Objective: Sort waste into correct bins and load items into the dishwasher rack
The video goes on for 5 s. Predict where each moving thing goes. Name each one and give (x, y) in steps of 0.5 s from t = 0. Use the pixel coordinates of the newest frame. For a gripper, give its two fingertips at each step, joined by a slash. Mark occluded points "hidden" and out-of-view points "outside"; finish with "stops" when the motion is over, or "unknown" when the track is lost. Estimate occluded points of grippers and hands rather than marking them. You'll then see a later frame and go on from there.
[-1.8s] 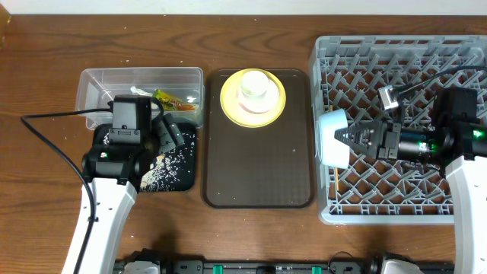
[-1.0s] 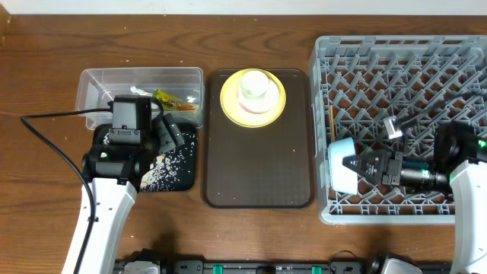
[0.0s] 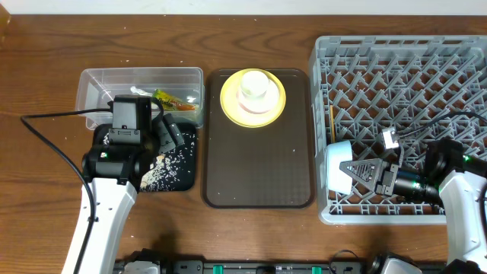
light blue bowl: (339, 167) (345, 170) (361, 169) (366, 172) (371, 175) (375, 178) (377, 181) stops
robot's right gripper: (341, 166)/(341, 166) (345, 167)/(345, 167) (363, 164)/(363, 164) (382, 167)/(383, 167) (386, 164)/(386, 164) (398, 157)/(398, 157) (418, 146)/(418, 146) (383, 146)/(383, 146) (373, 187)/(373, 187) (400, 189)/(400, 189) (378, 171)/(378, 171)

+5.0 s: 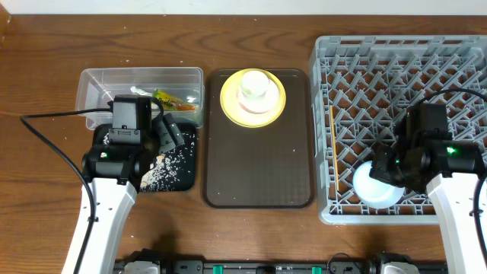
robot's right gripper: (378, 171)/(378, 171) (390, 182)/(390, 182) (401, 163)/(403, 164) (351, 132)/(385, 149) (352, 140)/(366, 144) (348, 111)/(350, 111) (274, 63)/(276, 62) (244, 78)/(249, 75) (238, 88)/(247, 82) (244, 96)/(246, 95) (248, 97)/(248, 97)

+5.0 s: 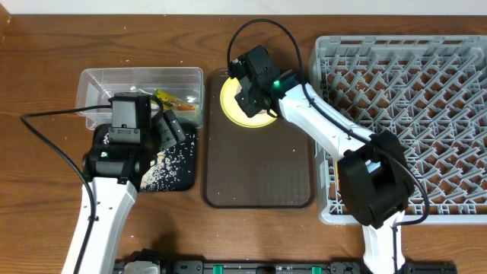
white cup: hidden (280, 43) (321, 40) (315, 58) (322, 63) (335, 65) (334, 72) (333, 79) hidden (333, 81) (333, 81)
robot's right gripper: (248, 97)/(248, 97) (263, 59)/(263, 59) (335, 38)/(335, 38) (321, 62)/(321, 62) (329, 68)/(329, 68) (339, 85)/(339, 85) (355, 92)/(355, 92) (357, 74)/(357, 74) (273, 88)/(274, 87) (245, 110)/(254, 104) (241, 110)/(251, 103)

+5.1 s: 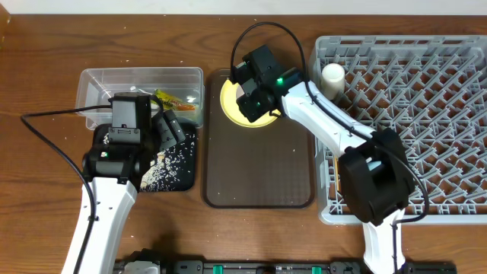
pink bowl: (258, 94) (258, 94) hidden hidden hidden (296, 74) (330, 85) (359, 91) (371, 86) (364, 82) (361, 89)
robot's right gripper: (242, 109)/(250, 103) (244, 110)/(251, 105) (245, 116)/(246, 115) (245, 115)/(245, 115) (244, 85)/(244, 85) (298, 71)/(298, 71) (329, 75)/(329, 75) (369, 82)/(369, 82) (383, 74)/(383, 74) (371, 74)/(371, 74) (367, 82)/(367, 82)

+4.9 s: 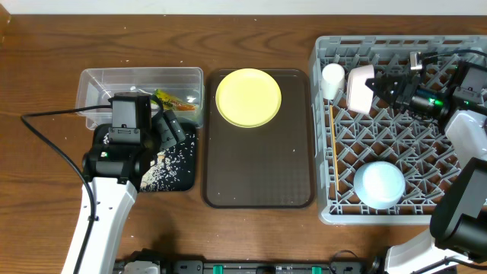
pink bowl: (361, 89) (362, 87) (350, 89) (355, 93) (363, 102) (366, 107) stops
yellow plate: (248, 98) (248, 98) (248, 98) (248, 98) (248, 98) (248, 98) (248, 98) (248, 98) (248, 98) (248, 98) (242, 107)
robot's right gripper: (367, 82)/(367, 82) (369, 78)/(369, 78) (355, 81)/(355, 81) (365, 87)/(365, 87) (397, 95)/(395, 102) (408, 106)/(407, 117) (366, 86)/(377, 93) (263, 108)/(295, 98) (257, 97)/(276, 92) (273, 94)/(291, 90) (270, 108)/(274, 107)

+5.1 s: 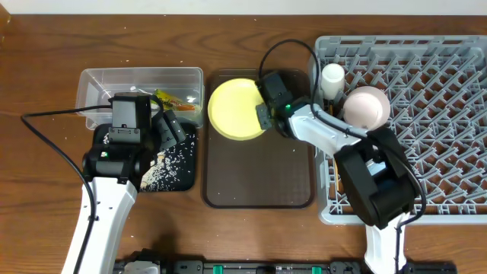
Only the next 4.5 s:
yellow plate: (240, 109) (241, 128) (244, 137) (337, 80) (421, 90) (420, 101) (407, 101) (403, 98) (402, 105) (402, 107)
robot's right gripper: (269, 114)/(274, 113) (269, 125)/(274, 124) (276, 127)/(276, 127) (383, 71)/(383, 71) (473, 81)/(473, 81) (454, 87)/(454, 87) (438, 85)/(438, 85) (419, 78)/(419, 78) (403, 79)/(409, 78) (349, 85)/(386, 78)

